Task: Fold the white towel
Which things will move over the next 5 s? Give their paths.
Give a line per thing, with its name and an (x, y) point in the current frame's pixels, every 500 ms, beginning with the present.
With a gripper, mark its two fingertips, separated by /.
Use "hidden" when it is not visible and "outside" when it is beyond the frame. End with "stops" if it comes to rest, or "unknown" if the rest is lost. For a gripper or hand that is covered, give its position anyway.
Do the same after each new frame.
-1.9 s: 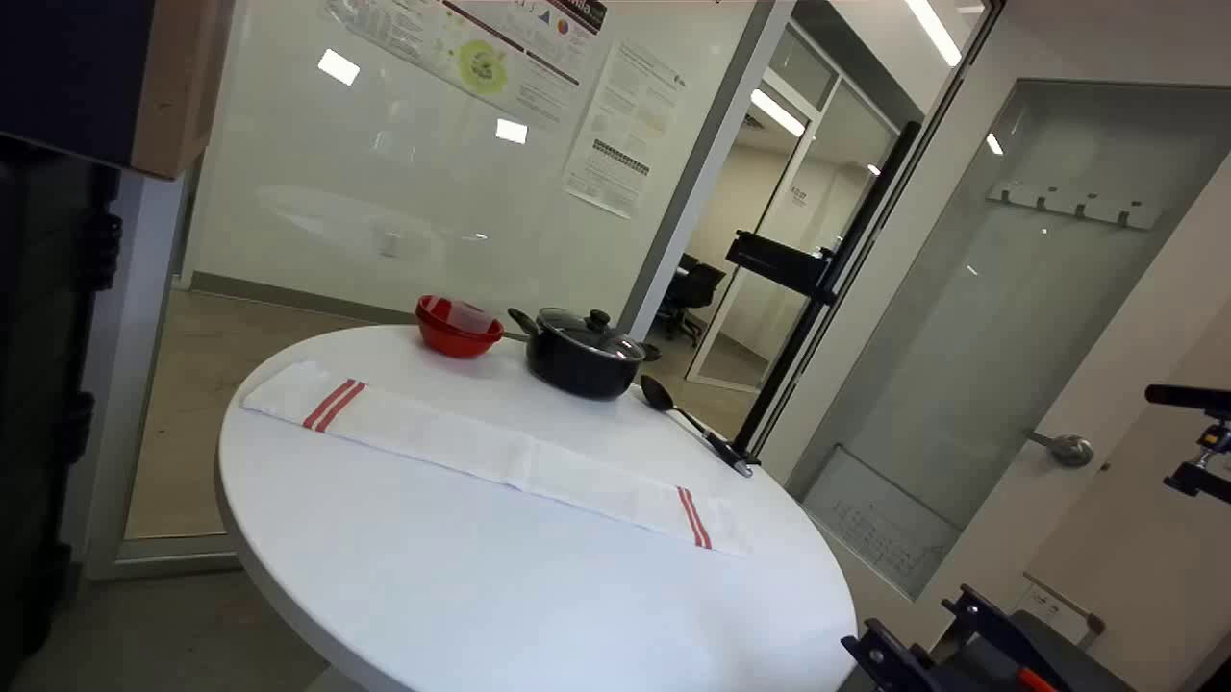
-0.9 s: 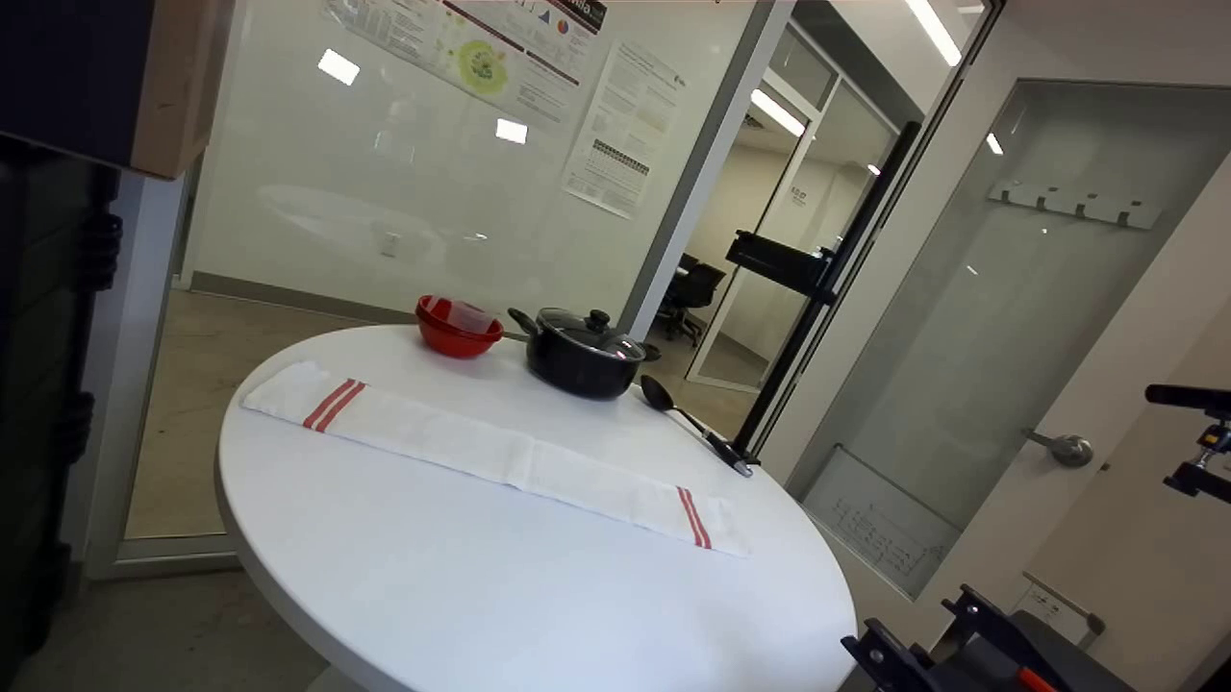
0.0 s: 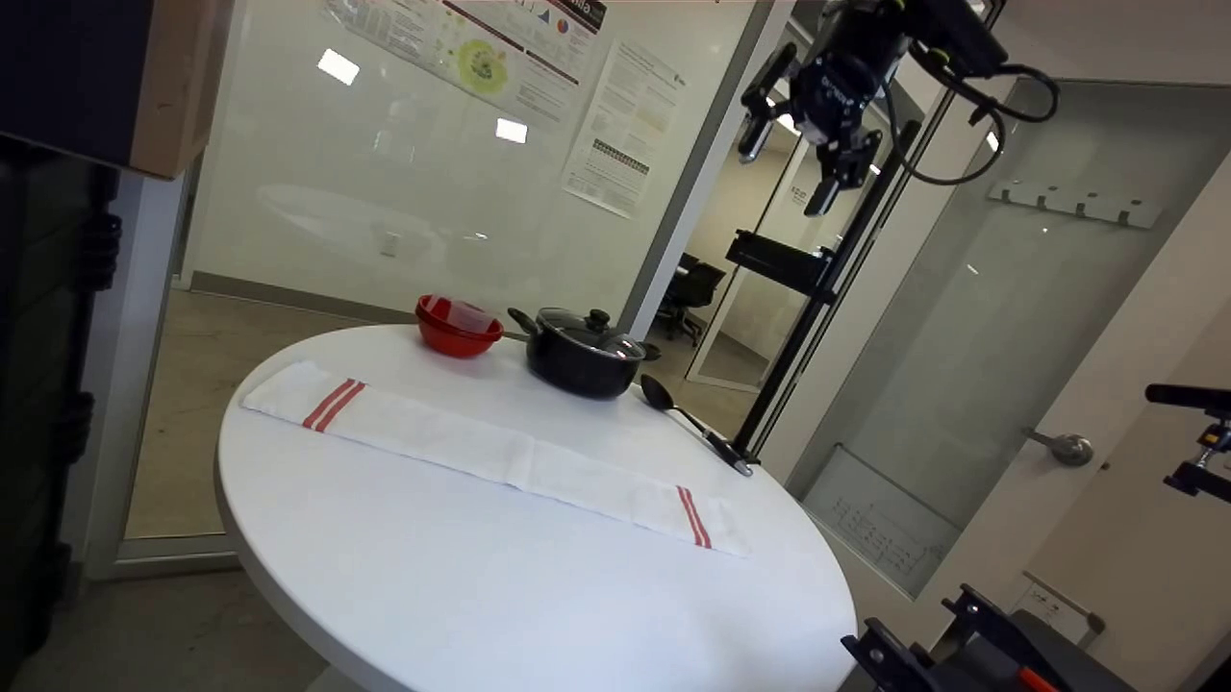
gripper: (810, 215)/(748, 166) (811, 277)/(752, 254) (810, 273)/(751, 251) (841, 334)/(777, 324) (845, 419)/(780, 409) (828, 466)/(766, 463) (823, 469)/(761, 465) (803, 510)/(739, 508) (801, 518)/(746, 527) (783, 526)/(734, 528) (769, 545)/(733, 543)

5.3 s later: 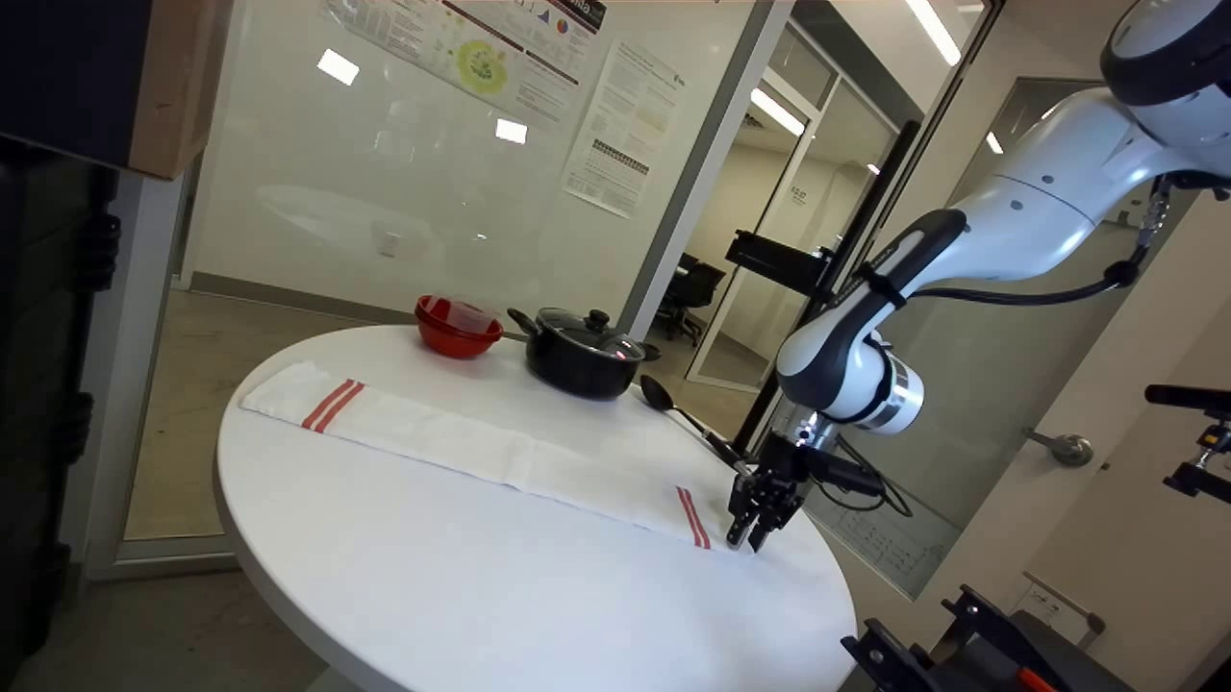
white towel with red stripes: (500, 456) (496, 456) (513, 460) (552, 471) (597, 481) (641, 491) (646, 490) (616, 478) (592, 471) (576, 472) (564, 470)
gripper: (752, 551)/(732, 548) (737, 556)/(733, 555) (761, 506)/(757, 503) (793, 453)/(789, 451) (824, 421)/(819, 418) (867, 402)/(862, 400) (798, 381)/(793, 379) (699, 357)/(693, 355) (646, 347)/(640, 346) (600, 388)/(594, 386) (556, 393)/(550, 392)

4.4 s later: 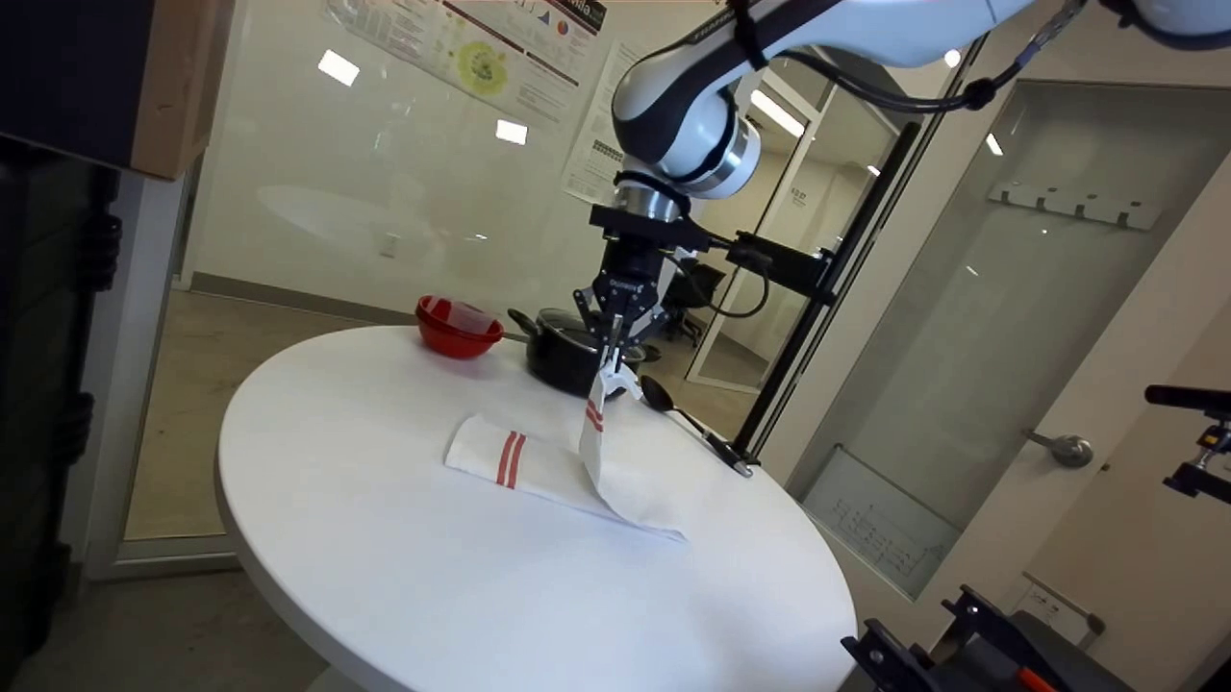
white towel with red stripes: (579, 473) (566, 470) (554, 468) (544, 469) (546, 464) (544, 458) (541, 458) (537, 467) stops
gripper: (609, 378)/(604, 377) (564, 396)/(558, 395) (526, 379)/(520, 378) (521, 389)/(515, 388) (542, 390)/(536, 390) (535, 346)/(530, 345) (516, 372)/(511, 371) (489, 439)/(483, 440) (452, 440)/(446, 441) (507, 405)/(501, 406) (575, 391)/(570, 394)

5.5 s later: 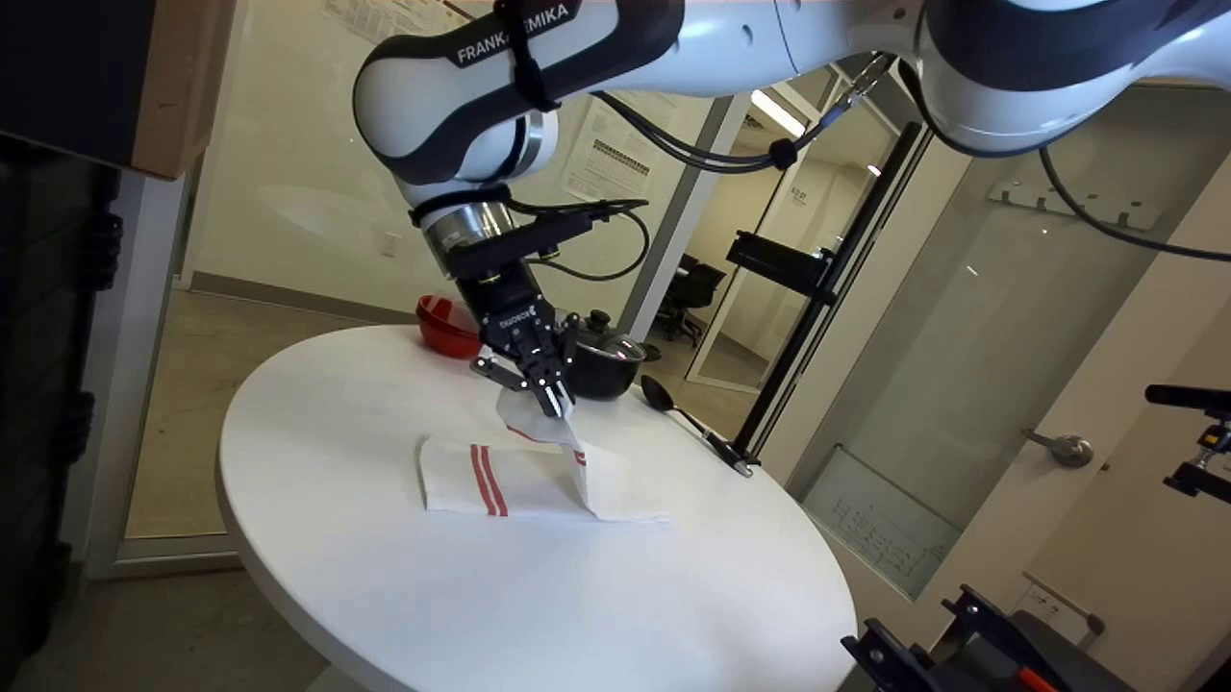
white towel with red stripes: (546, 473) (544, 482) (540, 481) (527, 480) (505, 478) (485, 475) stops
gripper: (571, 413)/(566, 416) (510, 458)/(503, 461) (479, 464)/(473, 465) (474, 438)/(468, 438) (413, 431)/(393, 431) (409, 419)/(334, 423) (547, 445)/(474, 456) (659, 479)/(599, 489) (669, 504)/(616, 510) (671, 520)/(623, 522) (652, 529)/(633, 528)

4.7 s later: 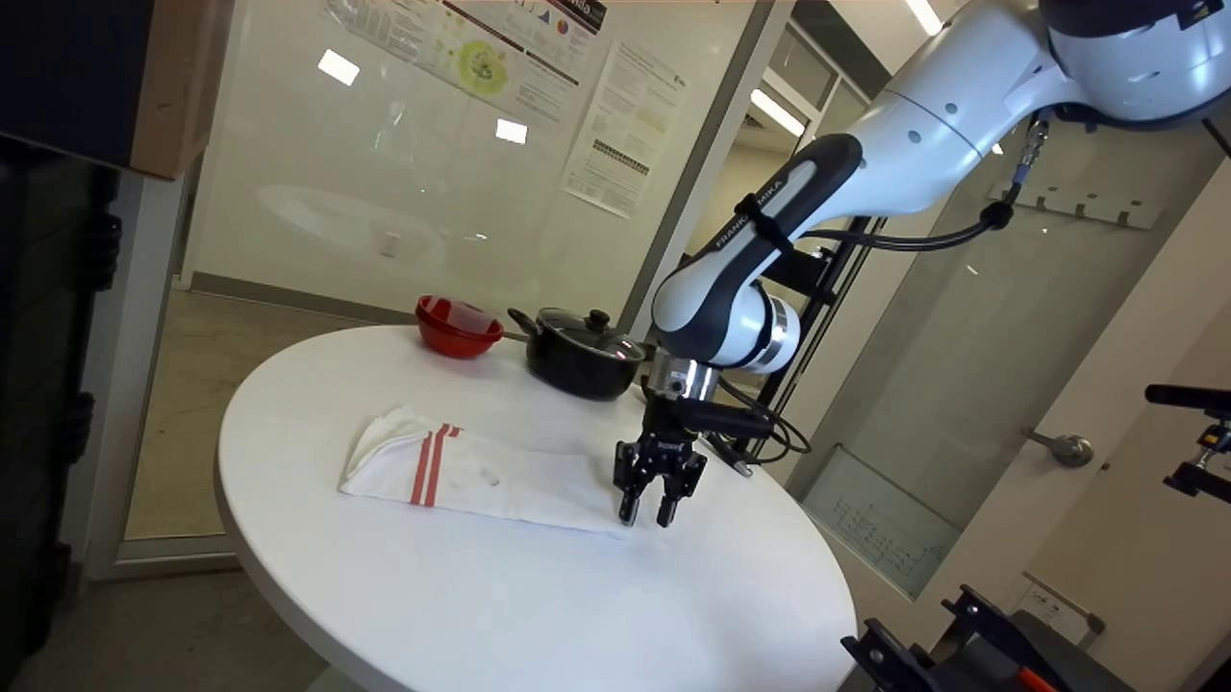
white towel with red stripes: (485, 475) (485, 475) (485, 475) (485, 475) (485, 475) (485, 475) (485, 475) (486, 475) (492, 475) (514, 475) (567, 475)
gripper: (662, 526)/(628, 525) (645, 528)/(641, 527) (663, 477)/(662, 476) (677, 444)/(652, 436) (670, 451)/(620, 443) (666, 467)/(615, 459) (669, 480)/(618, 472) (652, 489)/(605, 484) (623, 497)/(604, 496) (617, 496)/(615, 495) (665, 455)/(663, 455)

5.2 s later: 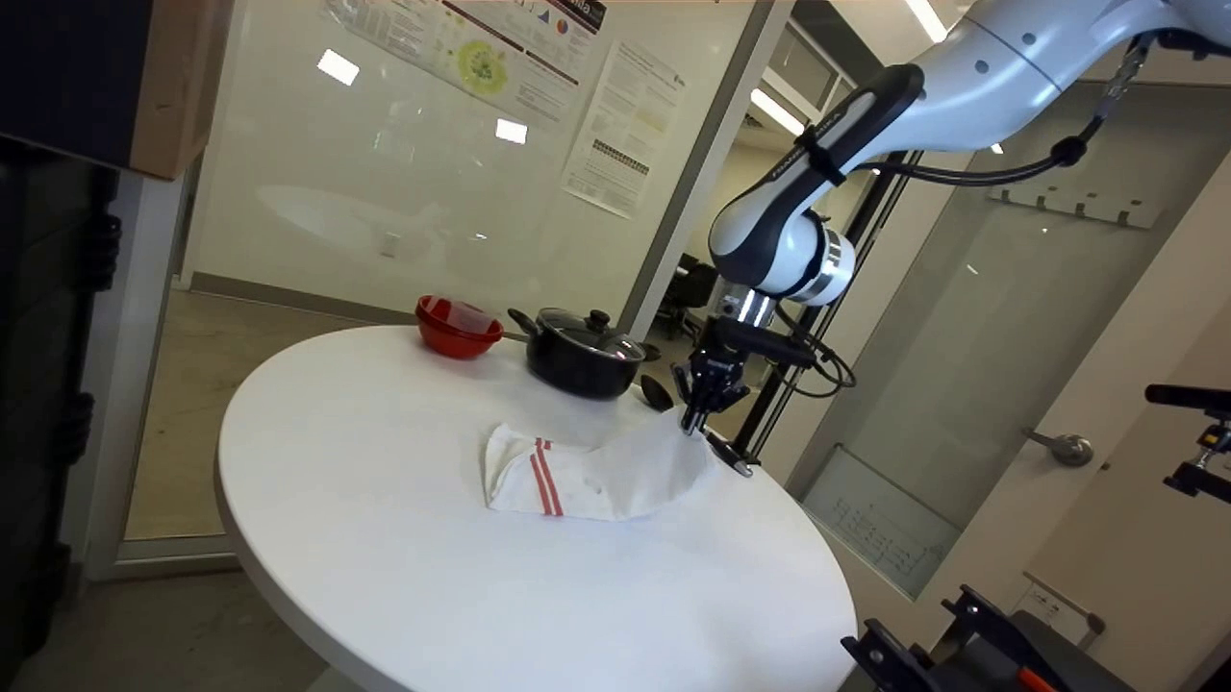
white towel with red stripes: (602, 473) (612, 472) (552, 492) (548, 490) (570, 476) (568, 476) (547, 478) stops
gripper: (688, 436)/(686, 435) (683, 419)/(681, 419) (578, 430)/(575, 430) (545, 443)/(542, 442) (622, 415)/(620, 414) (620, 414)/(618, 413) (546, 423)/(543, 422) (550, 412)/(548, 411) (574, 449)/(559, 445) (580, 458)/(532, 447) (586, 433)/(526, 420)

